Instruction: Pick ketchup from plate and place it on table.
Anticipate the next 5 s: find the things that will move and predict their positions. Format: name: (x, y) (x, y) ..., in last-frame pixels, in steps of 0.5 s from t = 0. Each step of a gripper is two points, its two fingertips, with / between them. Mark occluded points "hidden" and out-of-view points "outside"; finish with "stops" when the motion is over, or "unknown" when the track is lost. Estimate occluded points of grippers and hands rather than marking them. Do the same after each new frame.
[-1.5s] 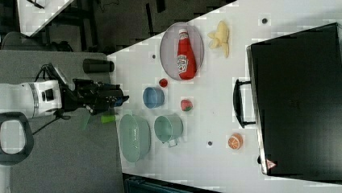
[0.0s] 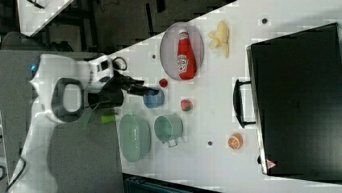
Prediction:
red ketchup bottle: (186, 57) (186, 57) (186, 57) (186, 56) (182, 52) (178, 48) (162, 48) (135, 51) (162, 76) (187, 97) (195, 99)
black robot gripper: (159, 92)/(144, 83) (170, 77)/(156, 72) (182, 63)/(168, 62) (196, 66)/(178, 66) (193, 62)/(175, 63) (190, 59)/(173, 59) (174, 61)/(156, 62) (149, 67)/(128, 68) (173, 92)/(154, 90) (191, 112)/(174, 107) (179, 109)/(162, 101)

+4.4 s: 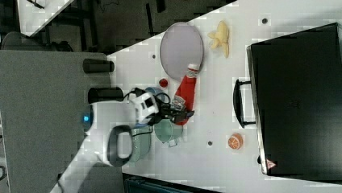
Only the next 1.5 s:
red ketchup bottle: (185, 96) (194, 98) (202, 100) (210, 101)
black robot gripper: (193, 113)/(176, 109) (181, 109)/(164, 102) (169, 106)/(152, 95) (158, 102)/(142, 90)

